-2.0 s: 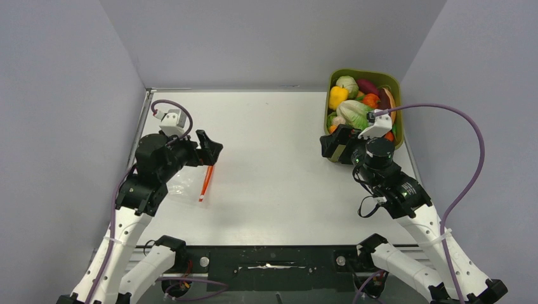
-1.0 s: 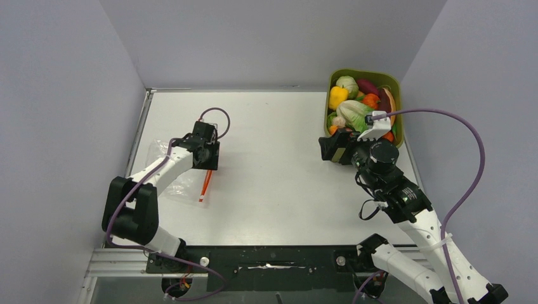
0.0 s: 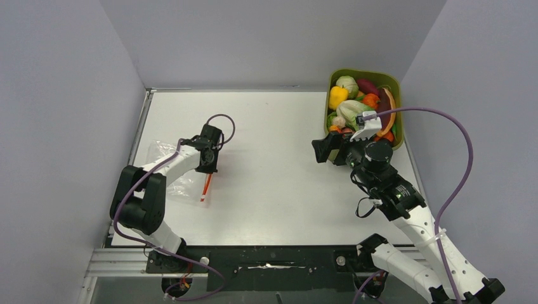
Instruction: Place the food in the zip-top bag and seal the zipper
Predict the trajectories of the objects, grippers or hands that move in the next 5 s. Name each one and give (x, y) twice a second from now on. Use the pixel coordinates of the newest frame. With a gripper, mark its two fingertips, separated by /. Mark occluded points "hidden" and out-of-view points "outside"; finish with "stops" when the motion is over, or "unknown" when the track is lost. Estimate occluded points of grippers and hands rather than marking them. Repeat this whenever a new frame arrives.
clear zip-top bag with orange zipper: (179, 173) (193, 163) (212, 157) (221, 160) (224, 160) (228, 159) (238, 156) (247, 152) (250, 151) (247, 151) (239, 142)
robot's left gripper: (208, 172)/(208, 172) (218, 159)/(218, 159) (233, 157)/(233, 157) (241, 159)/(241, 159) (242, 160)/(242, 160) (239, 160)/(239, 160) (227, 144)/(227, 144) (230, 139)/(238, 140) (234, 139)/(243, 141) (238, 139)/(238, 139) (214, 128)/(214, 128)
robot's right gripper: (313, 141)/(338, 138) (304, 145)/(324, 148) (283, 153)/(291, 155) (258, 146)/(266, 148) (246, 151)/(253, 153) (252, 153)/(252, 153) (269, 144)/(269, 144) (256, 142)/(256, 142) (255, 141)/(255, 141) (255, 142)/(255, 142) (266, 146)/(266, 146)

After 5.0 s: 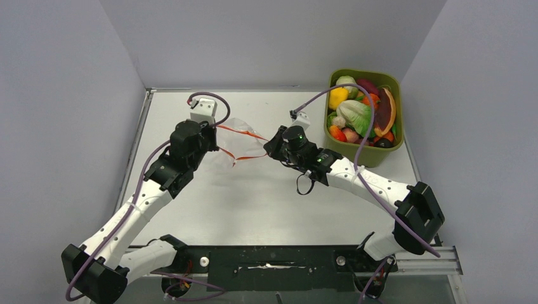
clear zip-top bag with orange zipper: (239, 142) (231, 157) (229, 162) (226, 167) (224, 170) stops
robot's left gripper: (214, 128)/(214, 128) (221, 145)/(221, 145) (223, 147)/(223, 147) (225, 153)/(225, 153) (223, 160)/(223, 160) stops
robot's right gripper: (266, 146)/(266, 146) (255, 155)/(257, 155) (252, 150)/(260, 149) (287, 136)/(299, 134) (330, 120)/(344, 120) (363, 120)/(376, 120) (368, 128)/(380, 127) (375, 131)/(384, 130) (378, 127)/(387, 126) stops

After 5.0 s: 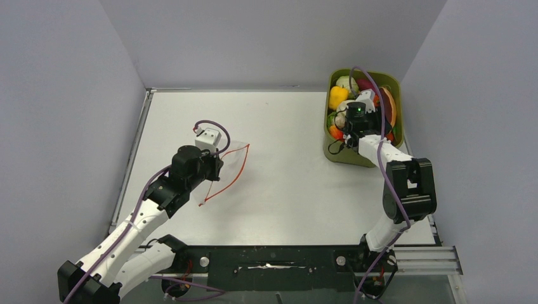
clear zip-top bag with orange zipper: (222, 172) (222, 172) (221, 171) (219, 167) (215, 159) (216, 151) (228, 152) (233, 150) (233, 148) (231, 150) (236, 159)
dark red meat slab with orange rind: (385, 112) (384, 110) (379, 101) (366, 91) (332, 97) (301, 126) (285, 144) (278, 162) (272, 174) (269, 174) (267, 167)
robot's left gripper: (222, 162)/(222, 162) (222, 162)/(222, 162) (221, 161)/(221, 161) (220, 161)/(220, 161) (214, 154)/(214, 154) (211, 139)/(211, 139) (221, 141)/(221, 141) (228, 145)/(228, 145) (231, 145)/(231, 145) (237, 148)/(237, 148) (243, 155)/(243, 155)
robot's right gripper: (382, 128)/(390, 126) (383, 126)/(388, 126) (379, 110)/(384, 110) (371, 106)/(377, 106) (347, 116)/(352, 116) (315, 149)/(318, 149) (297, 167)/(299, 168) (297, 181)/(299, 182) (288, 194)/(290, 195) (285, 191)/(287, 193) (279, 184)/(282, 186)

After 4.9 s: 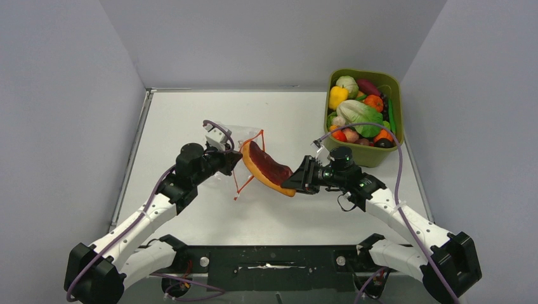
clear zip-top bag with orange zipper: (235, 159) (238, 161) (241, 163) (244, 158) (245, 155) (245, 156) (245, 157) (244, 158) (243, 160) stops
dark red meat slab with orange rind: (268, 169) (265, 162) (259, 157) (255, 150) (253, 147) (250, 151) (249, 155) (248, 159) (246, 163) (245, 166) (244, 170)
robot's right gripper: (282, 186)/(284, 187) (275, 184)/(277, 185) (271, 174)/(273, 176) (262, 169)/(265, 170) (260, 165)/(263, 167) (254, 168)/(257, 170) (249, 165)/(252, 167) (258, 166)/(267, 168) (272, 172)/(280, 174) (271, 183)/(272, 183) (251, 160)/(251, 160)

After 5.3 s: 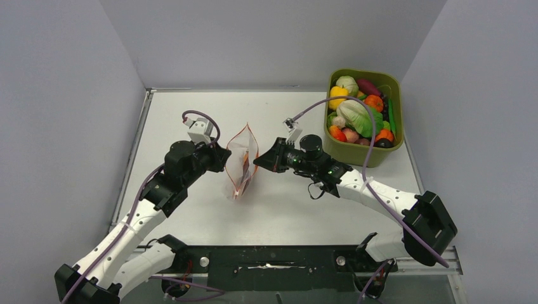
clear zip-top bag with orange zipper: (241, 163) (238, 167) (233, 171) (235, 174) (235, 174) (235, 175) stops
dark red meat slab with orange rind: (243, 172) (236, 176) (226, 180) (225, 183) (226, 184) (226, 185) (226, 185) (226, 185) (226, 185) (228, 184) (233, 182)
robot's left gripper: (230, 151)/(230, 151) (231, 139)/(231, 139) (234, 156)/(234, 156) (236, 160)/(236, 160) (236, 161)/(236, 161) (237, 162)/(237, 162) (237, 162)/(237, 162) (237, 162)/(237, 162) (237, 163)/(237, 163) (239, 162)/(239, 162) (240, 157)/(240, 157)
robot's right gripper: (255, 161)/(255, 161) (254, 157)/(254, 157) (266, 160)/(273, 159) (310, 126)/(321, 126) (338, 124)/(352, 125) (337, 120)/(352, 122) (333, 121)/(348, 123) (335, 121)/(344, 122) (340, 121)/(349, 122) (325, 129)/(335, 130) (282, 152)/(290, 151)

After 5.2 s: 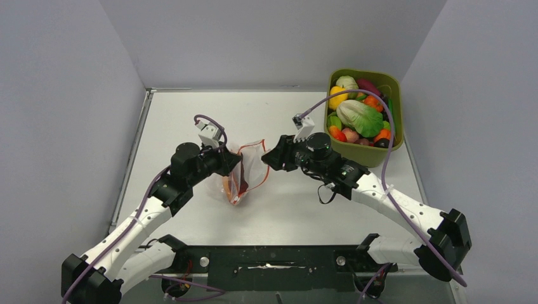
clear zip-top bag with orange zipper: (240, 172) (241, 173) (241, 173) (241, 173) (241, 173) (249, 170) (250, 165) (250, 164) (250, 163) (248, 166) (247, 168)
dark red meat slab with orange rind: (235, 181) (235, 181) (235, 181) (235, 181) (235, 181) (256, 183) (257, 178) (254, 170) (253, 167) (248, 169) (245, 170)
white garlic bulb: hidden hidden (247, 177) (247, 178) (247, 179) (260, 173) (261, 163) (256, 149) (255, 146) (255, 152) (255, 156)
robot's left gripper: (241, 156)/(241, 156) (241, 156)/(241, 156) (242, 157)/(242, 157) (242, 157)/(242, 157) (241, 158)/(241, 158) (233, 156)/(233, 156) (233, 134)/(233, 134) (235, 152)/(242, 154) (234, 164)/(240, 166) stops
robot's right gripper: (264, 158)/(271, 156) (249, 168)/(259, 166) (250, 167)/(262, 164) (263, 166)/(271, 166) (265, 173)/(265, 173) (257, 158)/(257, 158) (260, 148)/(260, 148) (261, 154)/(261, 154) (261, 154)/(261, 154) (265, 156)/(269, 156) (283, 130)/(299, 125)

